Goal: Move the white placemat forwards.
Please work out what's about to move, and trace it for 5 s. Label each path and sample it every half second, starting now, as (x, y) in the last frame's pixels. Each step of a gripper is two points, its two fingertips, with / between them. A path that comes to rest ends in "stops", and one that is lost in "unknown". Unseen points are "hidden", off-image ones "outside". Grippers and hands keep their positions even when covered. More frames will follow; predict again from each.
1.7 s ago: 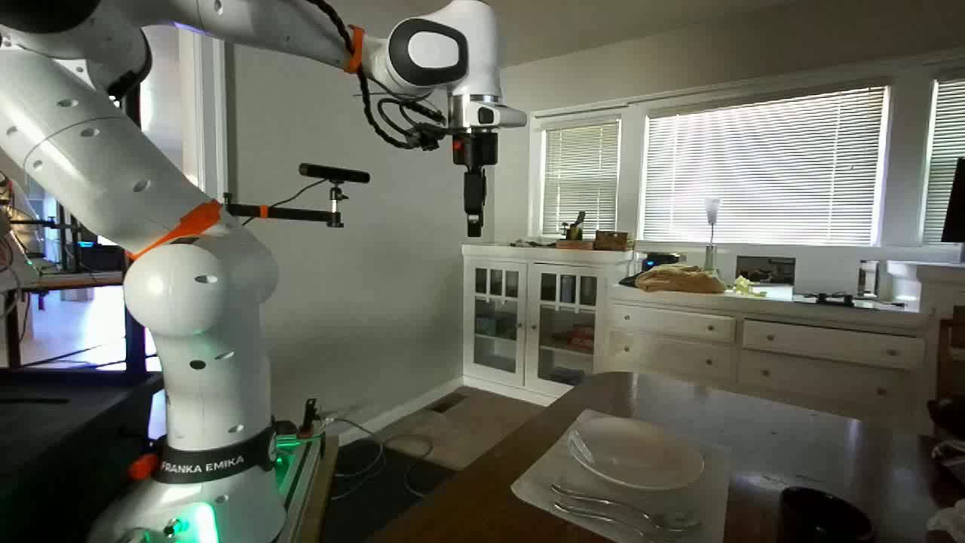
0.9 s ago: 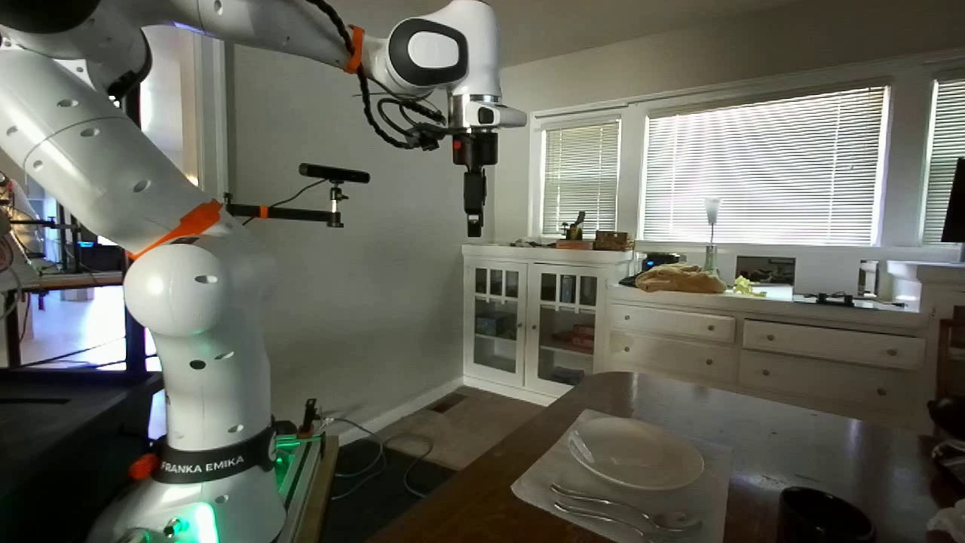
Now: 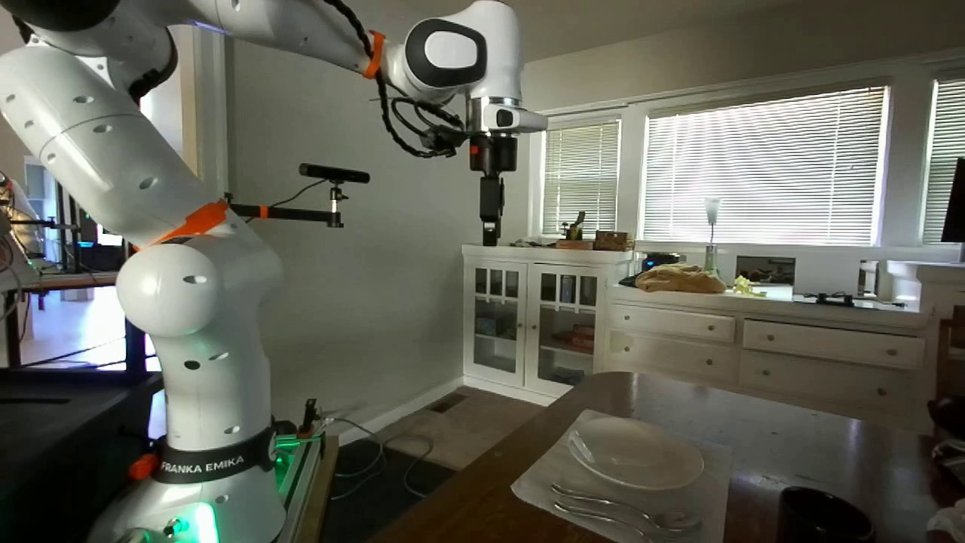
gripper: (492, 247)/(495, 240) (536, 262)/(533, 259) (541, 262)/(538, 259) (542, 263)/(538, 260) (559, 287)/(538, 280) (569, 303)/(545, 294) (569, 317)/(545, 306) (582, 350)/(558, 344) (602, 379)/(582, 373) (596, 392)/(577, 384) (599, 397)/(581, 391)

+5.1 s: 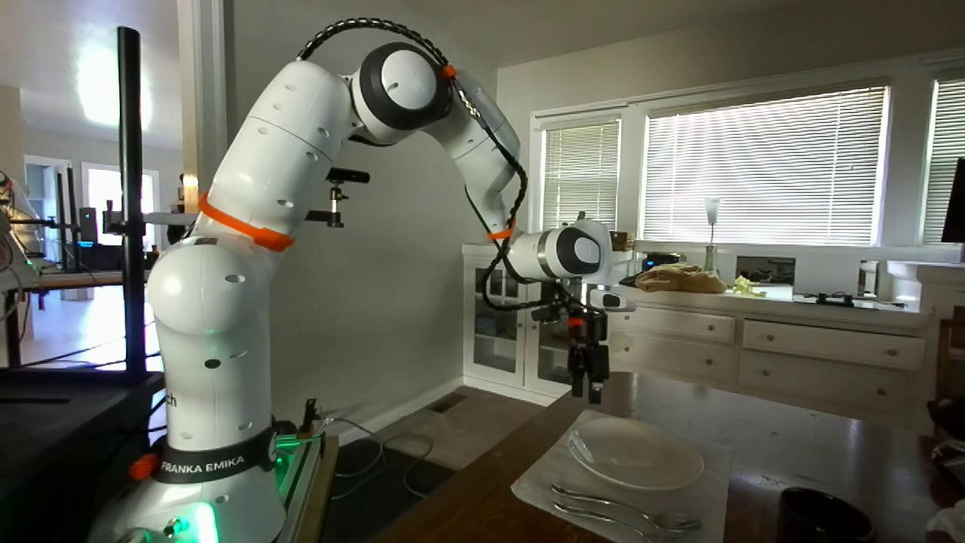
white placemat: (636, 478) (636, 478) (636, 478) (636, 478) (637, 479) (639, 480) (637, 480) (634, 480) (632, 480) (623, 476) (612, 472)
white plate: (636, 452) (636, 452) (636, 452) (636, 452) (637, 454) (638, 456) (637, 456) (636, 458) (635, 459) (628, 454) (617, 448)
silver spoon: (630, 508) (630, 508) (630, 508) (630, 508) (632, 509) (633, 510) (631, 509) (627, 508) (626, 508) (616, 503) (608, 496)
gripper: (596, 403)/(579, 397) (596, 416)/(580, 415) (598, 419)/(581, 419) (598, 425)/(582, 426) (598, 428)/(584, 429) (595, 430)/(585, 431) (592, 430)/(585, 431) (595, 427)/(592, 427) (594, 428)/(591, 429) (588, 425)/(585, 426) (579, 421)/(576, 422)

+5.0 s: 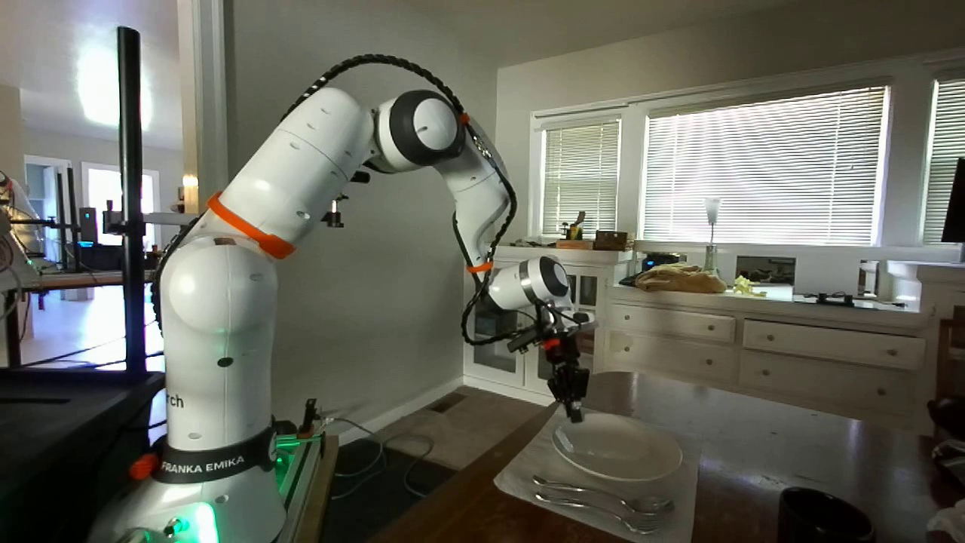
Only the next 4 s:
white placemat: (612, 472) (600, 469) (589, 465) (587, 465) stops
white plate: (617, 448) (604, 447) (595, 445) stops
silver spoon: (608, 496) (595, 492) (581, 488) (577, 487) stops
silver fork: (597, 513) (584, 508) (570, 505) (567, 504) (562, 500) stops
gripper: (579, 421)/(576, 422) (569, 420)/(566, 420) (561, 419)/(559, 419) (562, 420)/(558, 420) (566, 415)/(552, 417) (569, 404)/(552, 408) (568, 371)/(551, 373) (578, 320)/(561, 315) (562, 306)/(559, 297)

